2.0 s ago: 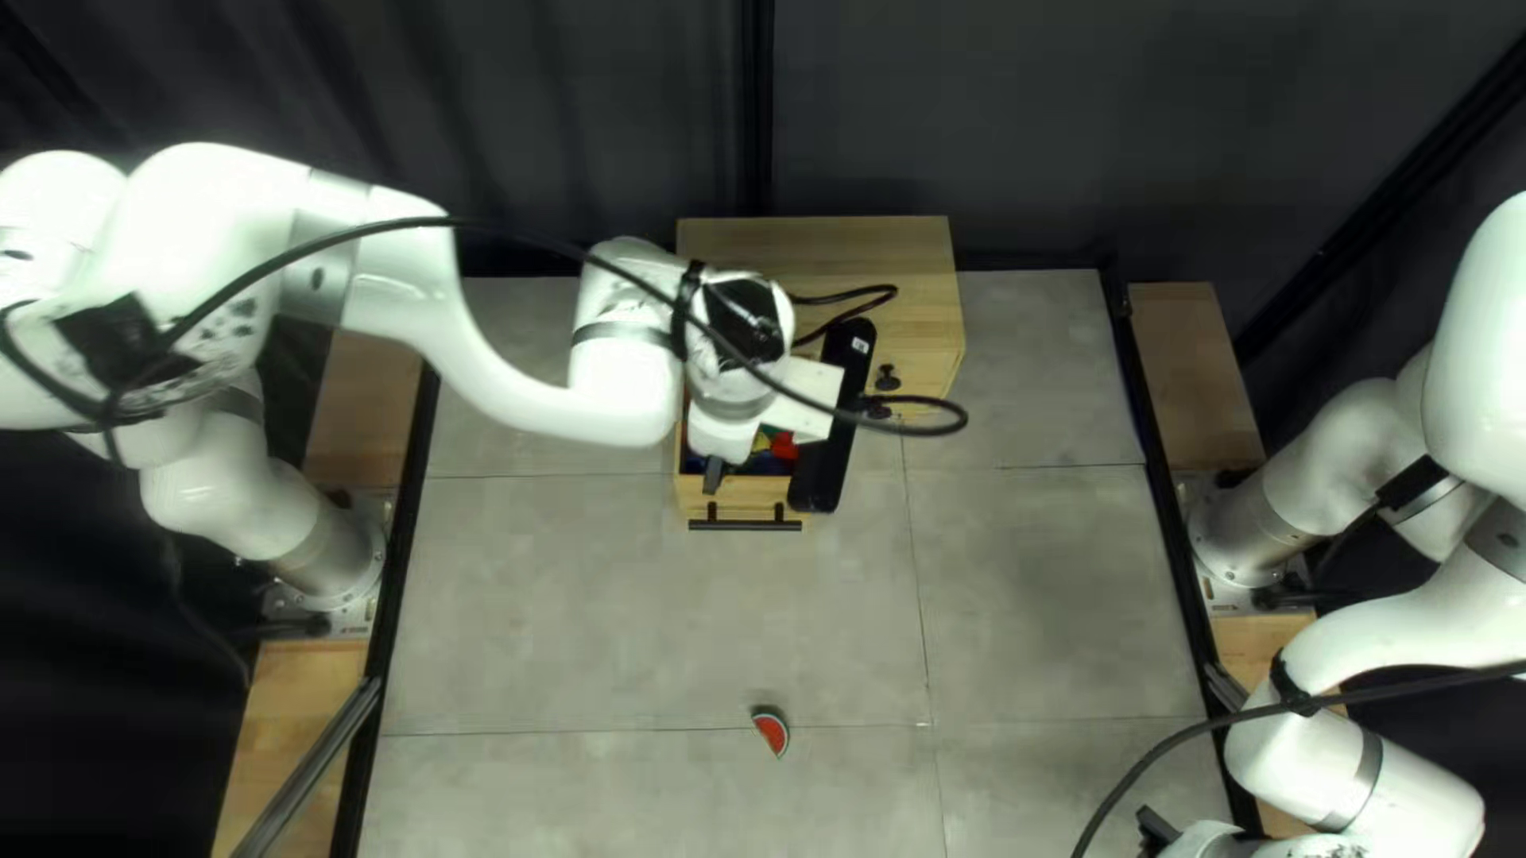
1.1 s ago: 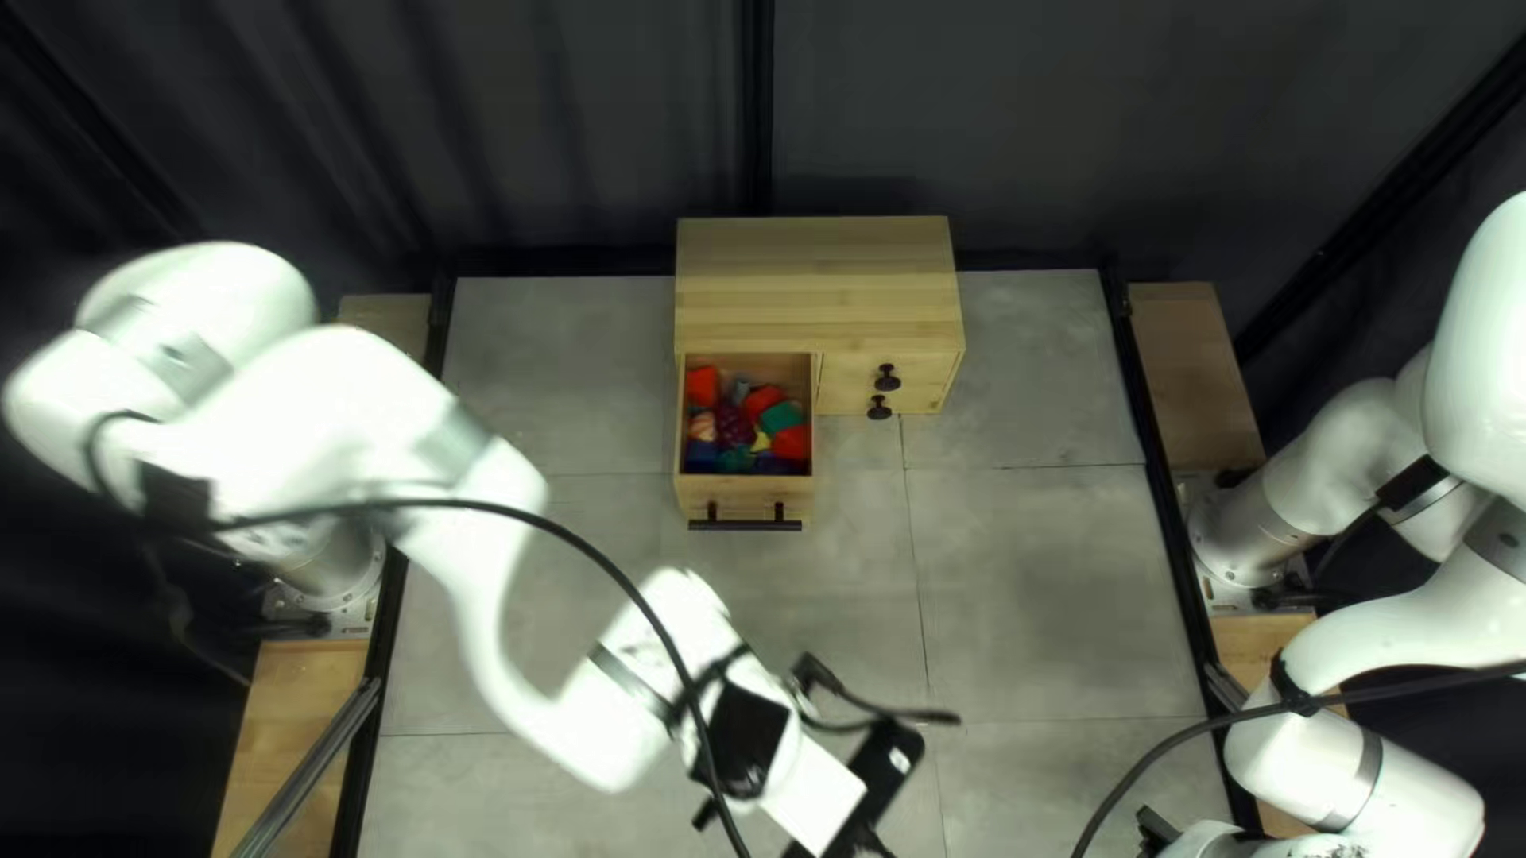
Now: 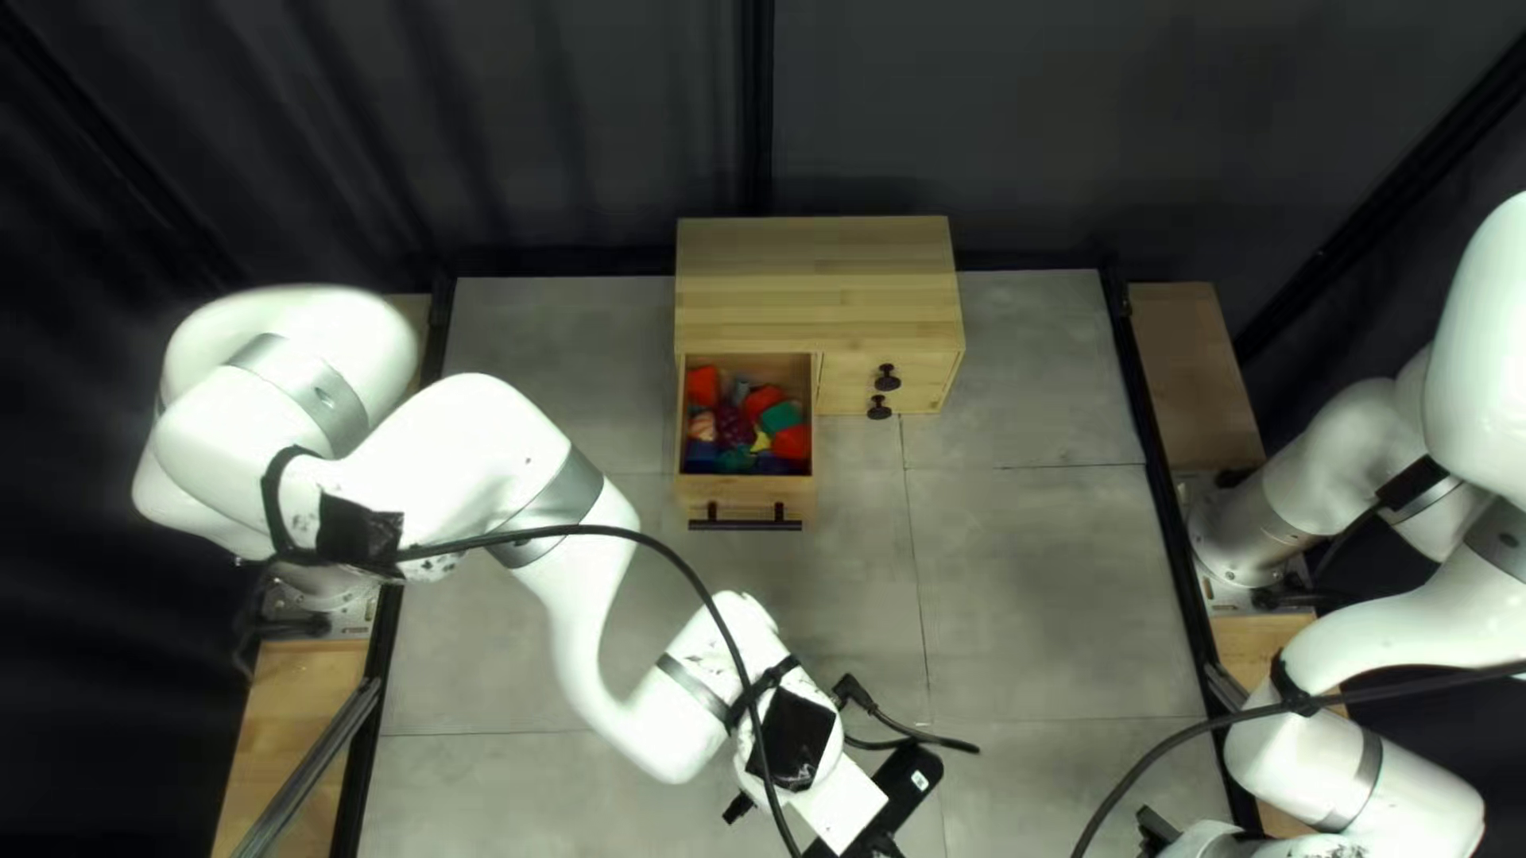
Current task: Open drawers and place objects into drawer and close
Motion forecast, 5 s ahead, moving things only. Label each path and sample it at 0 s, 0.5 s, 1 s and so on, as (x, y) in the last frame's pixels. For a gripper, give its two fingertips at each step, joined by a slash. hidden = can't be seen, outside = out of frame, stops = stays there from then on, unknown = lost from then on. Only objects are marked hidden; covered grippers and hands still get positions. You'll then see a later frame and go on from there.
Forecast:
left gripper: (741, 775)/(799, 713) (749, 759)/(788, 716) (756, 744)/(777, 720) (747, 613)/(766, 589) (739, 482)/(754, 458) (735, 442)/(748, 411) (700, 477)/(733, 425) (660, 574)/(734, 528) (673, 600)/(767, 580) (668, 598)/(763, 590) (672, 588)/(766, 581)

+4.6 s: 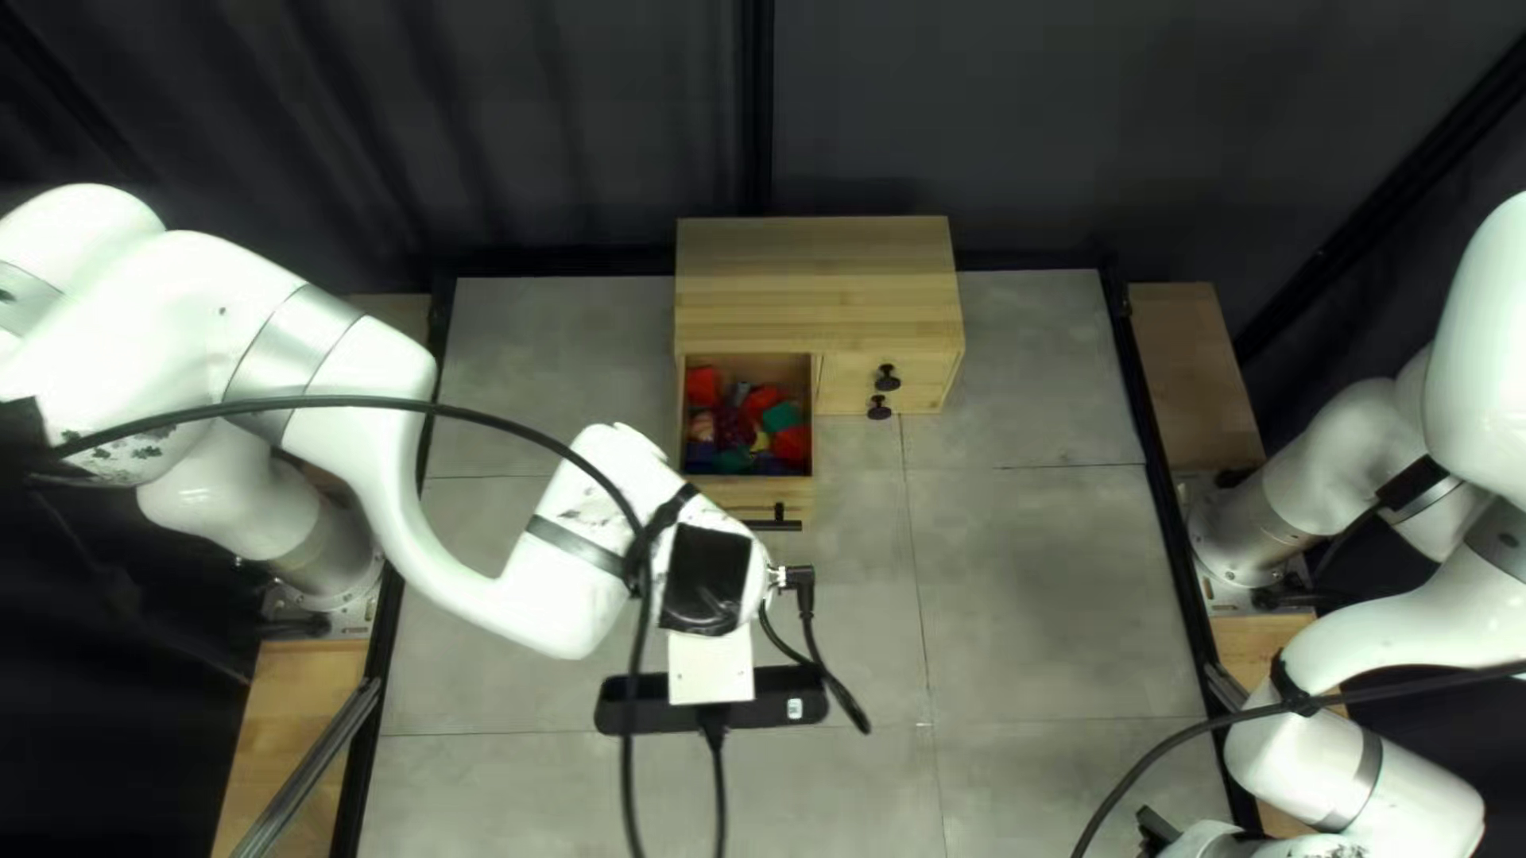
left gripper: (668, 598)/(763, 591) (673, 586)/(766, 580) (678, 574)/(769, 569) (680, 559)/(770, 554) (680, 541)/(770, 537) (682, 530)/(772, 526) (682, 521)/(773, 516) (687, 514)/(778, 507) (692, 505)/(782, 498) stops

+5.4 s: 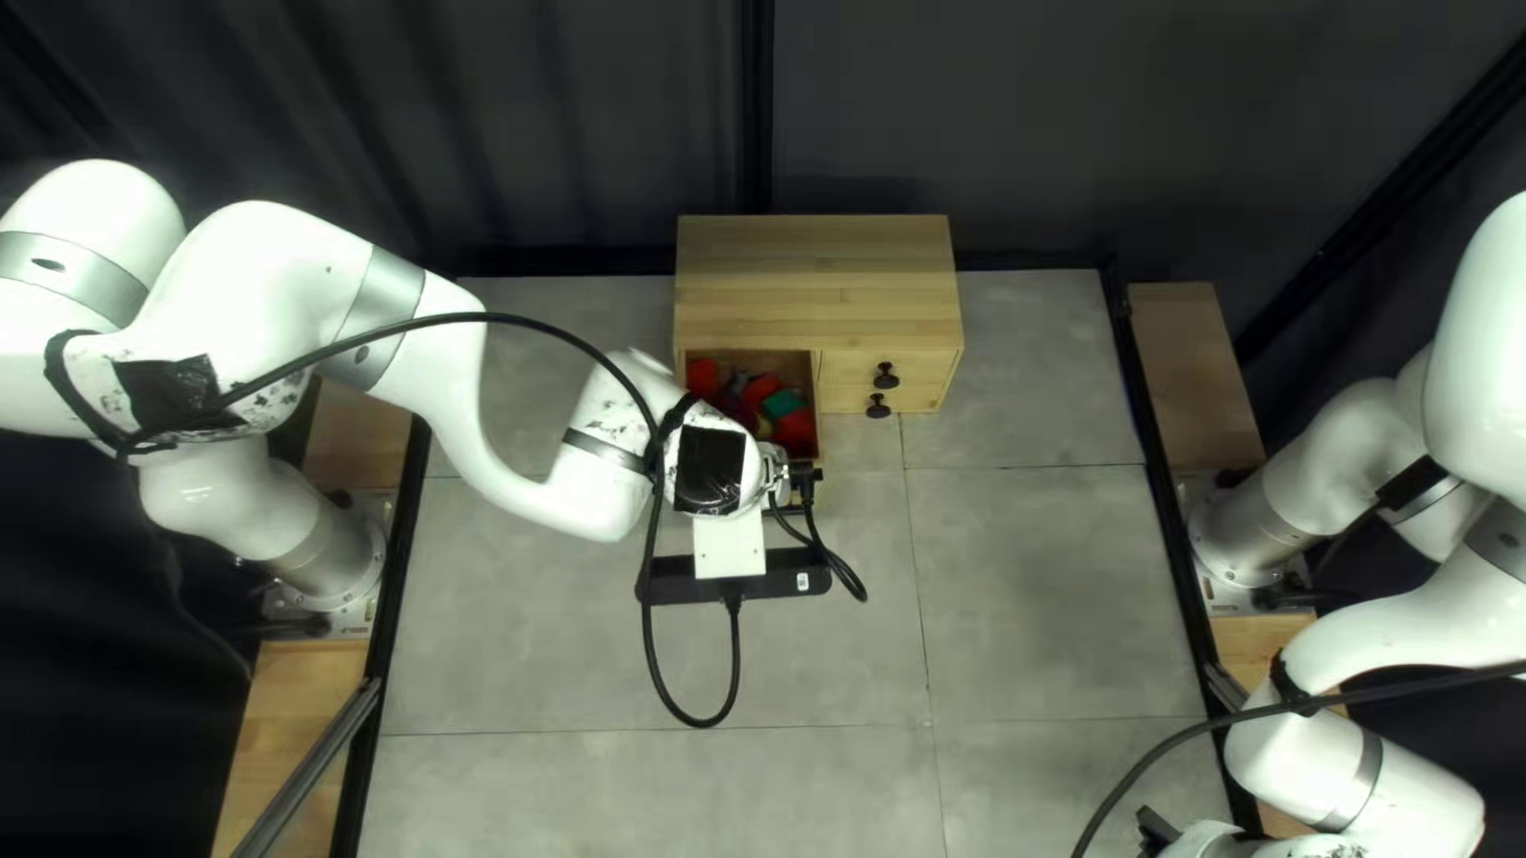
wooden drawer with black handle: (751, 427) (748, 426) (742, 422) (744, 422) (744, 422) (744, 419) (744, 412) (744, 407) (744, 402) (744, 395) (744, 385)
left gripper: (687, 498)/(777, 493) (679, 493)/(770, 498) (673, 486)/(764, 488) (680, 486)/(770, 484) (684, 491)/(775, 489) (682, 481)/(772, 479) (682, 474)/(773, 472) (685, 469)/(776, 467) (688, 464)/(778, 462) (689, 455)/(780, 452) (691, 443)/(782, 440)

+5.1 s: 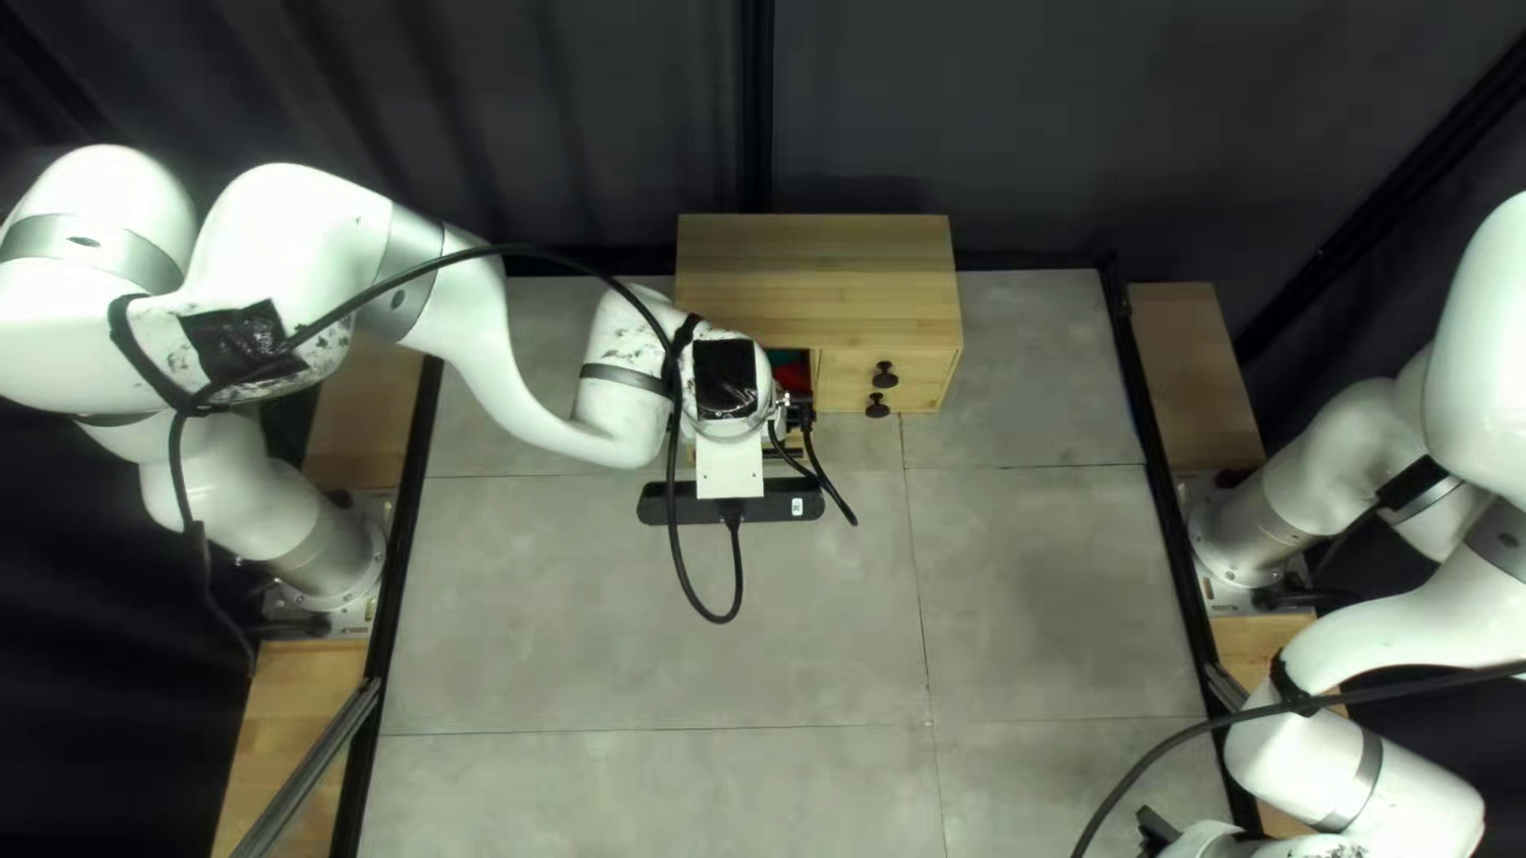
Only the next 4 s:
wooden drawer with black handle: (744, 384) (746, 370) (746, 365) stops
left gripper: (691, 441)/(782, 439) (698, 425)/(787, 420) (701, 417)/(789, 412) (701, 411)/(789, 405) (701, 405)/(789, 398) (701, 398)/(789, 391) (694, 407)/(783, 397) (681, 464)/(772, 451) (647, 531)/(731, 497)

